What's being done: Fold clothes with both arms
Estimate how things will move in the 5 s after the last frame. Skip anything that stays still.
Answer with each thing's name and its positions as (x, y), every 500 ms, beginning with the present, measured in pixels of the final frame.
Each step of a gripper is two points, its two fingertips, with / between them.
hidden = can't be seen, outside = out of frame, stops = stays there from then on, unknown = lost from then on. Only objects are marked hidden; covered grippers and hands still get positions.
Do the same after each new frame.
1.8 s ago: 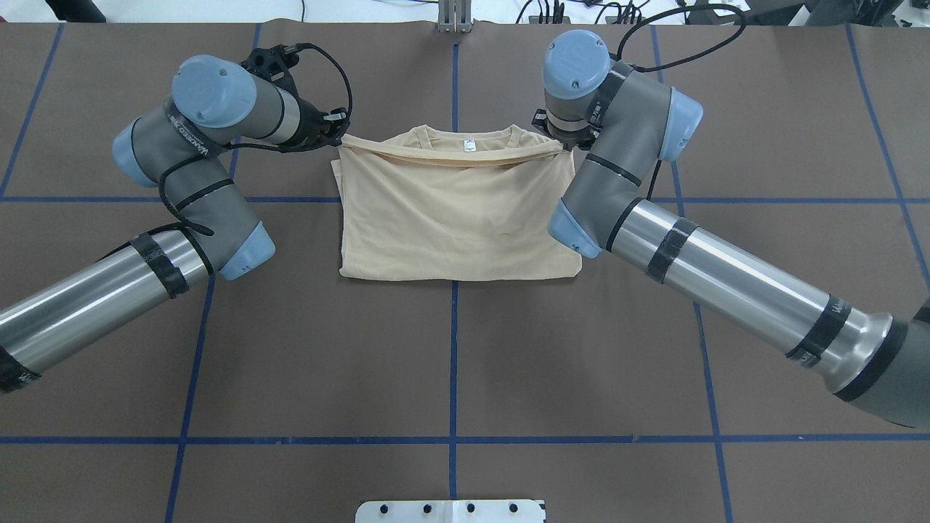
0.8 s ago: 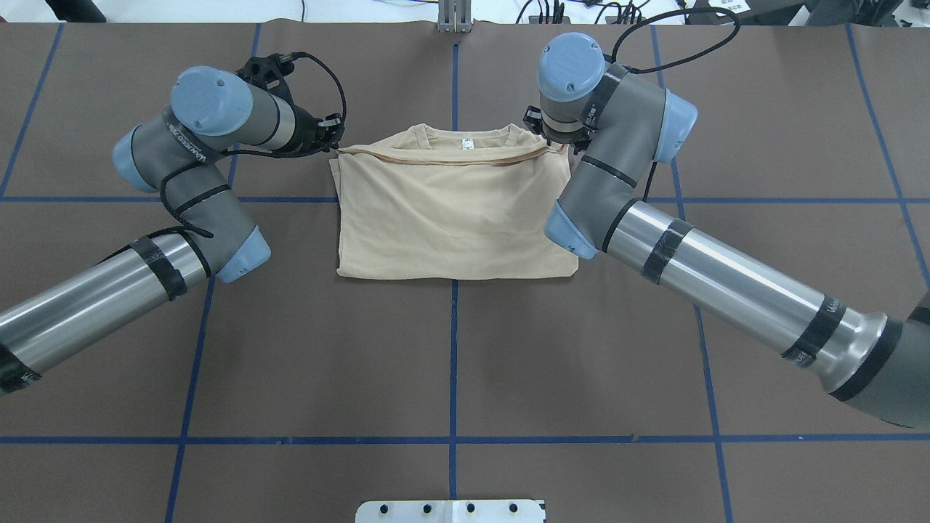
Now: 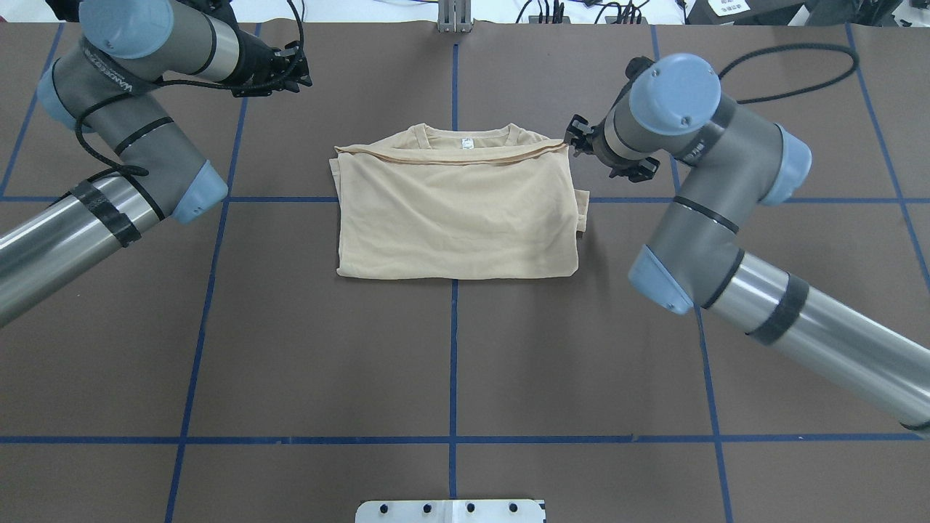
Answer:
beige t-shirt: (456, 206) (456, 206) (456, 206) (456, 206) (456, 206) (469, 223) (504, 315) (510, 331) stops
robot's left gripper: (299, 89)/(310, 83) (288, 87)/(300, 82) (284, 86)/(295, 81) (277, 89)/(288, 84) (272, 89)/(284, 84) (280, 85)/(292, 80) (305, 101)/(317, 96) (307, 158)/(334, 143) (320, 253)/(360, 230) (346, 296)/(382, 279) (353, 310)/(387, 298)
robot's right gripper: (577, 154)/(611, 172) (568, 214)/(598, 239) (562, 242)/(590, 265) (564, 256)/(580, 269) (570, 262)/(570, 262) (579, 297)/(579, 297) (581, 436)/(582, 436) (586, 513)/outside (574, 381)/(636, 420) (586, 243)/(640, 279) (590, 220)/(642, 253)

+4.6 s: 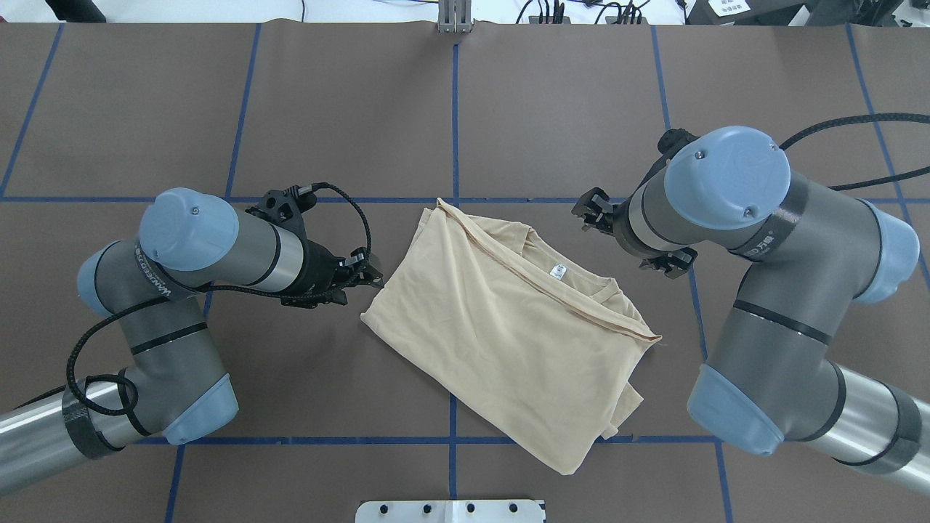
beige t-shirt: (510, 331) (510, 331) (510, 331) (510, 331) (511, 331) (511, 331) (510, 330) (495, 313) (456, 269) (450, 264) (450, 264)
robot's left gripper: (347, 298)/(381, 283) (354, 313)/(389, 301) (352, 311)/(395, 298) (349, 311)/(391, 298) (352, 314)/(388, 302) (358, 314)/(388, 305) (375, 306)/(376, 306) (368, 232)/(369, 232) (373, 144)/(376, 143) (362, 132)/(391, 123) (346, 145)/(379, 135)
robot's right gripper: (588, 229)/(641, 264) (591, 220)/(642, 254) (591, 221)/(642, 254) (591, 223)/(643, 256) (591, 225)/(642, 258) (590, 228)/(642, 260) (592, 229)/(643, 261) (593, 229)/(643, 261) (585, 235)/(636, 266) (540, 270)/(585, 304) (521, 308)/(565, 343)

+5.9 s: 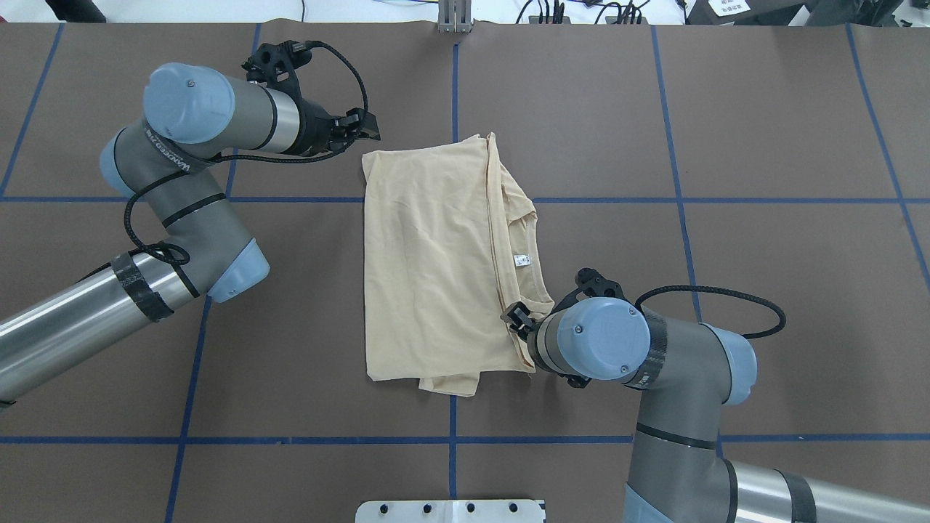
beige t-shirt: (450, 264) (450, 264) (450, 264) (450, 264) (449, 267) (457, 286) (461, 294) stops
robot's left gripper: (345, 146)/(378, 136) (345, 146)/(378, 136) (345, 146)/(378, 136) (346, 146)/(379, 135) (346, 157)/(378, 142) (359, 286)/(388, 261) (359, 397)/(390, 372) (366, 413)/(395, 390) (370, 412)/(395, 393) (376, 410)/(397, 394) (385, 398)/(387, 398)
robot's right gripper: (515, 328)/(554, 365) (521, 334)/(547, 360) (521, 338)/(540, 357) (527, 343)/(528, 345) (524, 344)/(526, 346) (536, 375)/(538, 377) (540, 383)/(542, 386) stops

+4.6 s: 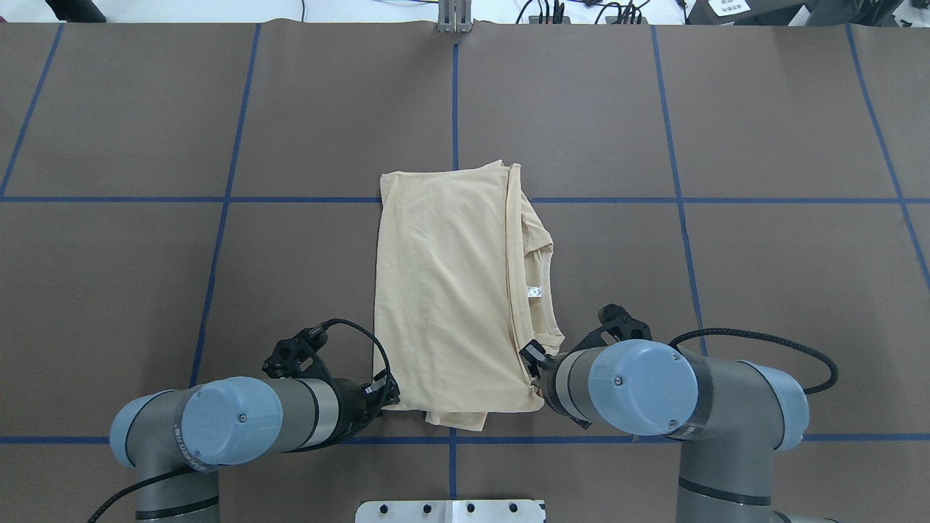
beige t-shirt: (461, 295) (461, 295) (466, 301) (469, 291) (466, 259) (466, 241) (468, 226) stops
robot's left gripper: (378, 410)/(397, 394) (385, 397)/(386, 397) (388, 407)/(389, 406) (380, 329)/(381, 328) (373, 234)/(374, 234) (384, 202)/(385, 201) (361, 170)/(381, 158) (339, 152)/(377, 128) (282, 136)/(325, 127) (110, 115)/(156, 130) outside/(21, 111)
robot's right gripper: (538, 382)/(540, 385) (538, 382)/(540, 385) (558, 386)/(560, 389) (548, 328)/(551, 331) (535, 223)/(537, 225) (523, 192)/(525, 193) (519, 149)/(531, 158) (518, 112)/(556, 140) (585, 94)/(632, 119) (755, 93)/(809, 99) (844, 105)/(899, 106)

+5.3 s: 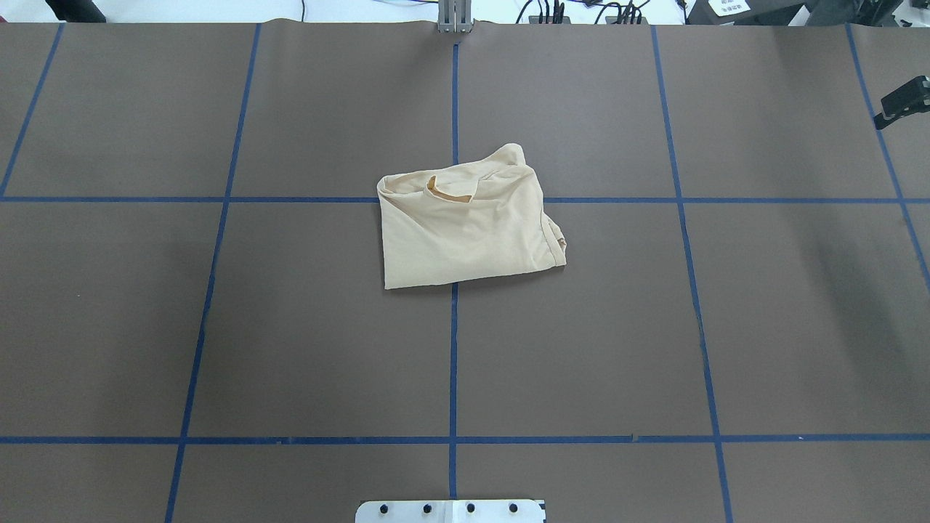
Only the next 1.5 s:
robot's right gripper: (879, 120)/outside (912, 120)/outside (904, 125)/outside (899, 123)/outside

